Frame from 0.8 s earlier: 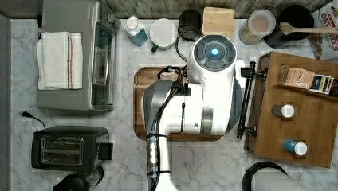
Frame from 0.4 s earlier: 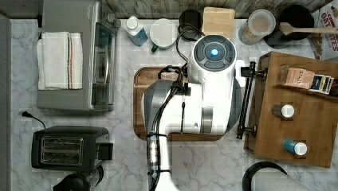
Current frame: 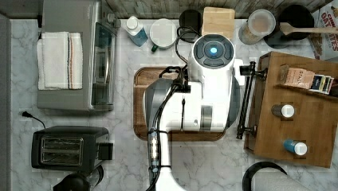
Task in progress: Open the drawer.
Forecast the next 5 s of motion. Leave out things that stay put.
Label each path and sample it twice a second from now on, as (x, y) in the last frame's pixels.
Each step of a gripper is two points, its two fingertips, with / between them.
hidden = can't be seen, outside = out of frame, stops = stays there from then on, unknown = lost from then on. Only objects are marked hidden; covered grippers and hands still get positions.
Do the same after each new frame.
gripper: (212, 99)/(192, 81) (221, 88)/(197, 78) (239, 84)/(215, 75) (254, 90)/(230, 83) (258, 91)/(234, 85) (255, 96)/(232, 91) (255, 100)/(232, 96) (259, 101)/(237, 94) (254, 99)/(232, 92) (251, 98)/(230, 91) (251, 98)/(230, 92)

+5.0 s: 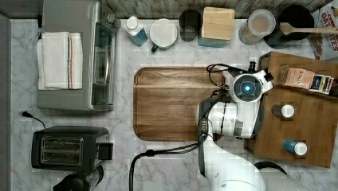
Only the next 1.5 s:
wooden drawer with black handle: (288, 107) (285, 106) (270, 104) (253, 101)
gripper: (251, 98)/(230, 92) (248, 97)/(228, 89) (231, 94)/(212, 84) (210, 89)/(190, 81)

